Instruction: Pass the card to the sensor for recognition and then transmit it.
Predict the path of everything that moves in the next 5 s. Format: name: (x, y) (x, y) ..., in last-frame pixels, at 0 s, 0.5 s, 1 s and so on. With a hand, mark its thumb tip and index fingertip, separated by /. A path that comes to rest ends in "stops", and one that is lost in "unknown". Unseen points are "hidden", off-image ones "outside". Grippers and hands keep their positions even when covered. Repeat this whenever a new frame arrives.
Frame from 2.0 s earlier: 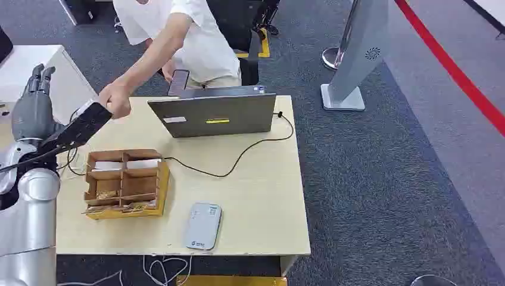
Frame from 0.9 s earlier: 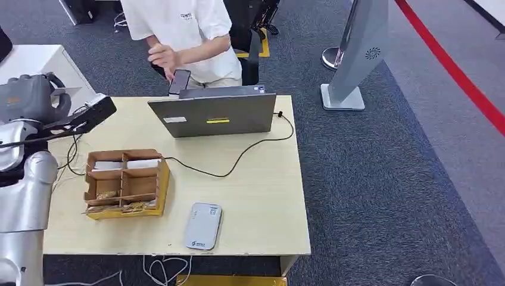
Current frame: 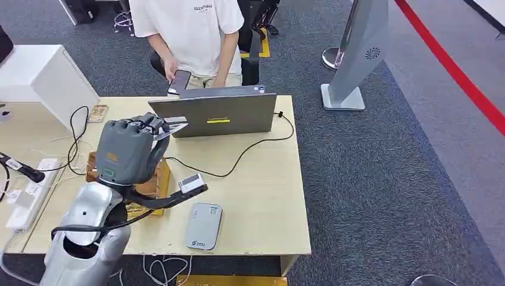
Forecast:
white card: (171, 130) (198, 162) (198, 174) (198, 189) (199, 204) (198, 214) (196, 214) (183, 196) (129, 104) (72, 73) (57, 80)
robot hand: (165, 134)/(163, 126) (194, 165)/(194, 157) (196, 176)/(197, 168) (198, 192)/(198, 184) (200, 208)/(200, 200) (199, 218)/(199, 209) (195, 218)/(195, 209) (181, 199)/(180, 191) (125, 110)/(124, 100) (75, 78)/(73, 67) (62, 82)/(61, 73)
human hand on the right: (213, 87)/(215, 94) (212, 87)/(215, 94) (213, 87)/(215, 94) (213, 87)/(216, 94) (214, 87)/(216, 94) (214, 87)/(216, 94) (214, 87)/(216, 94) (214, 87)/(216, 94) (215, 87)/(217, 94) (213, 87)/(216, 94) (152, 57)/(148, 67)

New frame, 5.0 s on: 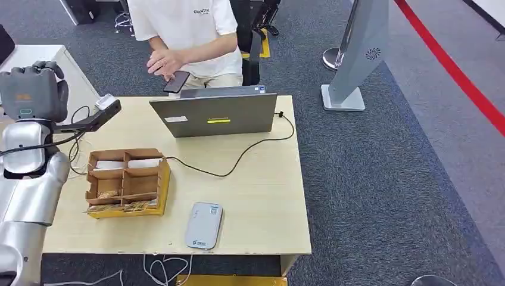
white card: (57, 80) (68, 90) (110, 112) (137, 133) (152, 115) (156, 110) stops
black smartphone: (177, 81) (174, 83) (172, 85) (168, 87) (171, 88) (177, 86) (185, 73) (200, 75) (206, 78) stops
robot hand: (62, 82)/(61, 73) (69, 100)/(64, 69) (77, 107)/(58, 54) (110, 123)/(102, 68) (150, 154)/(152, 101) (154, 190)/(163, 140) (156, 213)/(166, 165) (157, 225)/(168, 178) (153, 232)/(163, 186) (146, 229)/(153, 183) (141, 226)/(147, 180)
human hand on the left: (174, 76)/(170, 82) (170, 77)/(166, 83) (167, 78)/(164, 85) (167, 79)/(163, 85) (170, 78)/(166, 85) (173, 77)/(169, 82) (178, 68)/(176, 76) (190, 73)/(189, 81) (189, 87)/(181, 95) stops
human hand on the right: (152, 57)/(148, 67) (80, 66)/(69, 82) (115, 104)/(109, 105) (132, 128)/(125, 135) (151, 102)/(144, 109) (157, 95)/(150, 100) (193, 79)/(190, 86) (209, 73)/(205, 81) (216, 73)/(211, 80) stops

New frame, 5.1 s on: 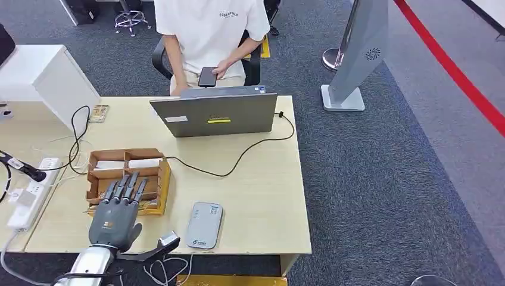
gold card packet: (140, 205) (140, 205) (140, 205) (140, 205) (141, 205) (138, 209) (134, 201) (100, 141) (110, 93) (124, 105) (155, 125)
robot hand: (140, 225)/(146, 179) (141, 225)/(145, 179) (138, 225)/(142, 179) (139, 227)/(143, 181) (137, 212)/(137, 202) (139, 213)/(140, 202) (135, 204)/(136, 195) (108, 145)/(110, 135) (113, 98)/(113, 89) (119, 92)/(115, 72) (120, 94)/(112, 64)
human hand on the left: (188, 89)/(180, 98) (188, 89)/(180, 98) (186, 89)/(180, 98) (185, 89)/(179, 98) (185, 89)/(179, 98) (185, 89)/(179, 98) (185, 89)/(179, 98) (178, 70)/(179, 84) (104, 63)/(106, 81) (109, 75)/(121, 90) (116, 80)/(133, 94)

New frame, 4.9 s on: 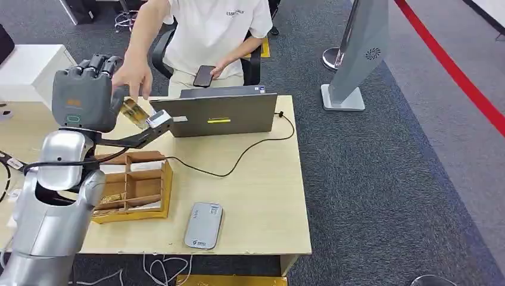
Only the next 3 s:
gold card packet: (136, 114) (232, 170) (328, 227) (405, 272) stops
black smartphone: (204, 76) (210, 68) (216, 61) (230, 51) (277, 36) (319, 47) (350, 70)
black office chair: (207, 49) (208, 49) (209, 49) (209, 49) (204, 49) (215, 51) (260, 57)
robot hand: (125, 87)/(118, 58) (103, 124)/(91, 88) (82, 161)/(63, 118) (65, 191)/(42, 141) outside outside outside
human hand on the left: (114, 84)/(133, 98) (126, 64)/(135, 77) (138, 44)/(138, 57) (172, 32)/(166, 43) (297, 49)/(294, 56) (305, 105)/(301, 116) (307, 105)/(302, 115)
human hand on the right: (211, 73)/(210, 80) (217, 65)/(214, 72) (223, 58)/(218, 65) (237, 48)/(231, 56) (282, 29)/(275, 37) (324, 39)/(315, 52) (357, 62)/(345, 76)

